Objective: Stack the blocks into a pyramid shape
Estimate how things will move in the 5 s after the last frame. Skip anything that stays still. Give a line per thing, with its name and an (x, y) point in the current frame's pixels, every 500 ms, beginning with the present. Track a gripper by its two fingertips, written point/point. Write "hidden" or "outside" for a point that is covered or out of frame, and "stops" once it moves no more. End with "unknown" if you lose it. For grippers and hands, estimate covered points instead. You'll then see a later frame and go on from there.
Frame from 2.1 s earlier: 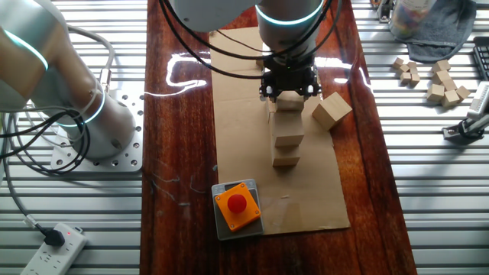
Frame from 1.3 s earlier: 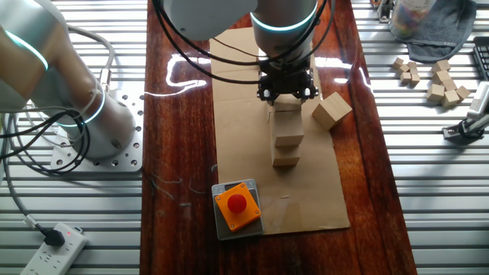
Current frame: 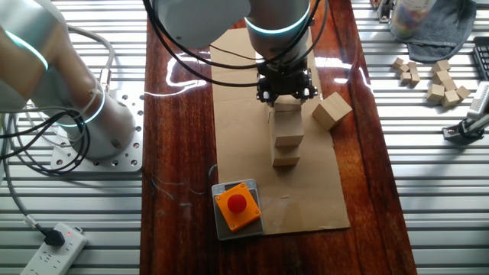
gripper: (274, 104)/(299, 102) (274, 104)/(299, 102) (274, 105)/(299, 103) (274, 106)/(299, 103) (274, 106)/(299, 103) (274, 106)/(299, 103) (272, 110)/(304, 106) (270, 108)/(303, 104) (270, 107)/(303, 102) (269, 105)/(302, 100) (269, 104)/(309, 97)

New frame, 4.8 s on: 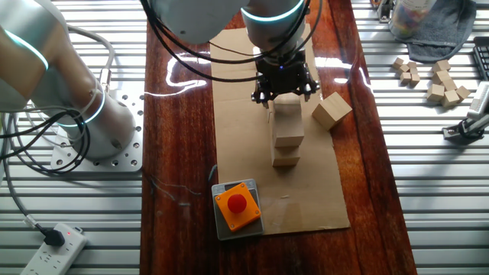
gripper: (270, 105)/(303, 99) (270, 102)/(311, 95) (269, 101)/(311, 93) (266, 97)/(309, 91) (275, 96)/(309, 94) (292, 96)/(322, 97) (318, 110)/(327, 112) (326, 116)/(326, 116) (324, 111)/(324, 111) stops

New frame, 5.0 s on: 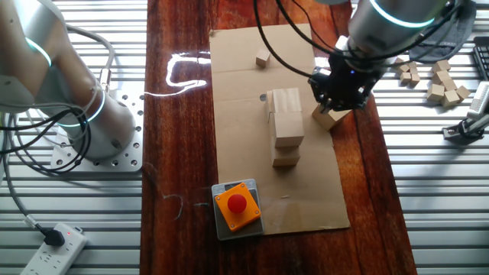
gripper: (323, 111)/(323, 111) (327, 111)/(327, 112) (343, 111)/(353, 117) (336, 106)/(362, 121) (335, 102)/(368, 124) (334, 102)/(367, 124) (334, 102)/(367, 124) (334, 102)/(367, 124) (326, 106)/(360, 128) (318, 109)/(352, 129) (319, 109)/(352, 129)

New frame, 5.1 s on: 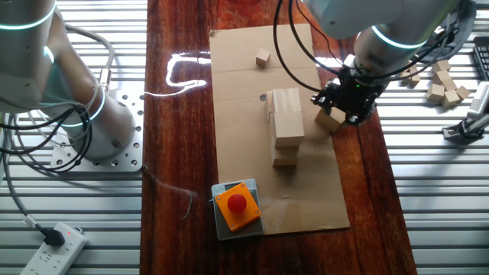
gripper: (319, 109)/(352, 129) (319, 109)/(352, 129) (319, 109)/(352, 129) (337, 122)/(346, 127) (345, 119)/(353, 122) (348, 120)/(357, 123) (347, 117)/(357, 122) (339, 108)/(360, 120) (339, 106)/(359, 120) (335, 99)/(354, 116) (330, 98)/(353, 119)

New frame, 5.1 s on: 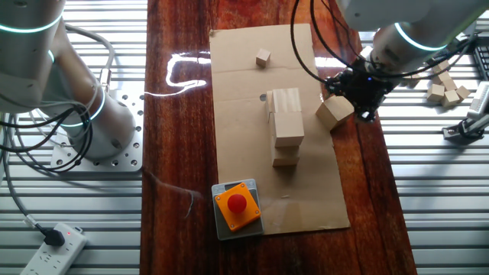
large wooden cube: (335, 112) (335, 112) (335, 112) (336, 113) (340, 116) (344, 118) (348, 118) (347, 116) (341, 113) (332, 112) (323, 110)
gripper: (328, 99)/(352, 120) (327, 98)/(351, 119) (327, 101)/(350, 122) (327, 104)/(346, 124) (329, 107)/(345, 123) (335, 111)/(354, 126) (344, 116)/(364, 131) (339, 112)/(360, 126) (333, 107)/(355, 122) (323, 105)/(346, 120) (313, 101)/(336, 117)

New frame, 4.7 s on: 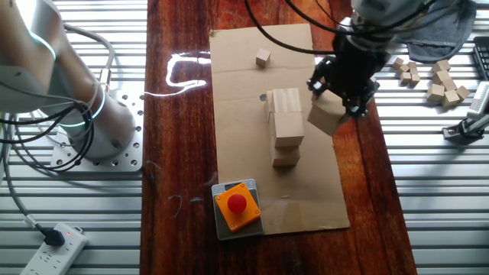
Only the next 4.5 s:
large wooden cube: (328, 112) (320, 109) (312, 107) stops
gripper: (318, 104)/(341, 120) (311, 98)/(333, 115) (303, 97)/(323, 116) (303, 98)/(318, 121) (304, 97)/(318, 121) (308, 95)/(318, 121) (305, 96)/(316, 121) (302, 97)/(320, 119) (299, 102)/(324, 114) (298, 106)/(325, 111)

